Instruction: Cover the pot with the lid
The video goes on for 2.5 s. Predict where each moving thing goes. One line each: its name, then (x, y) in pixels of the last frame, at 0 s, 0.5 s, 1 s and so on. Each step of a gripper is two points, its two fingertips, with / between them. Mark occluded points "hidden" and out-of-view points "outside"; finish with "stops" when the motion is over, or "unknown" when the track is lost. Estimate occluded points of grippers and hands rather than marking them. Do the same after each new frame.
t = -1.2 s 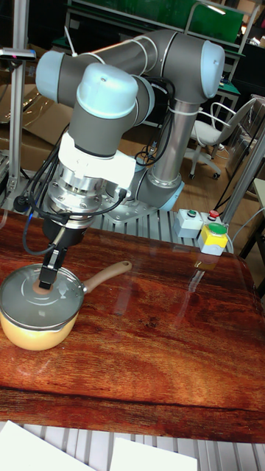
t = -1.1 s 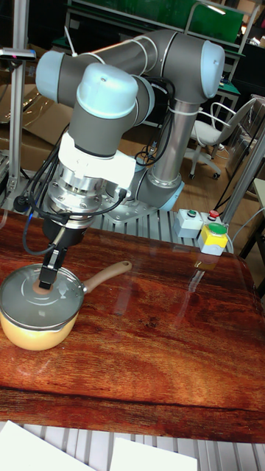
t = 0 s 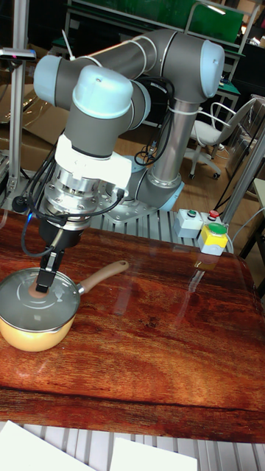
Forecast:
black robot gripper: (42, 291)/(44, 283) (45, 293)/(48, 282) (56, 290)/(59, 279) (78, 277)/(82, 271) (100, 265)/(104, 263) (108, 260)/(113, 260)

